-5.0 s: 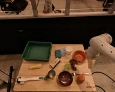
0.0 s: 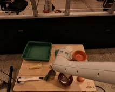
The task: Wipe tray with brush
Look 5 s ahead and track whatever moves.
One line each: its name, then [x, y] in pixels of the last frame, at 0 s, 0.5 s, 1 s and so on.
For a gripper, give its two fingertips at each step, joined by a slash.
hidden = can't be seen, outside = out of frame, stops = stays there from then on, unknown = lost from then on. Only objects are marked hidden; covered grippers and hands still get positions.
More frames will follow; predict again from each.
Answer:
robot's right gripper: [68, 77]/[59, 65] [65, 78]/[55, 66] [63, 78]/[52, 67] [61, 78]/[50, 68] [60, 78]/[48, 69] [58, 76]/[46, 68] [56, 75]/[43, 69] [54, 74]/[41, 69] [49, 77]/[39, 69] [44, 78]/[35, 69] [40, 81]/[32, 71]

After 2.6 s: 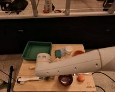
white dish brush: [28, 80] [28, 80] [28, 80] [28, 80] [28, 80] [28, 80] [28, 80] [28, 80] [29, 79] [29, 77] [30, 76]
robot's right gripper: [58, 76]/[46, 68] [55, 75]/[43, 69] [54, 74]/[41, 69] [49, 77]/[39, 69] [43, 78]/[34, 69] [40, 82]/[32, 72] [38, 85]/[30, 75] [37, 87]/[29, 76] [35, 85]/[31, 79] [34, 82]/[33, 81] [33, 77]/[33, 77]

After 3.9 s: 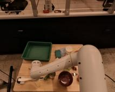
white dish brush: [28, 80] [29, 78] [30, 76] [30, 74] [31, 72] [31, 70] [32, 68] [32, 66] [34, 64] [35, 61] [36, 59]
robot's right gripper: [35, 85]/[31, 79] [34, 82]/[33, 81] [33, 78]/[33, 77] [33, 76]/[32, 76] [34, 73]/[33, 73] [35, 70]/[35, 70] [36, 67]/[35, 66] [36, 64]/[36, 64] [37, 61]/[36, 61] [39, 58]/[38, 58] [41, 56]/[41, 56]

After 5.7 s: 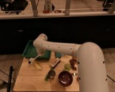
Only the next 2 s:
white dish brush: [35, 58] [33, 58] [34, 55] [37, 52] [40, 50]
robot's right gripper: [40, 57]/[40, 56] [38, 56]/[38, 55] [39, 53]/[39, 53] [41, 50]/[41, 49] [45, 48]/[45, 47]

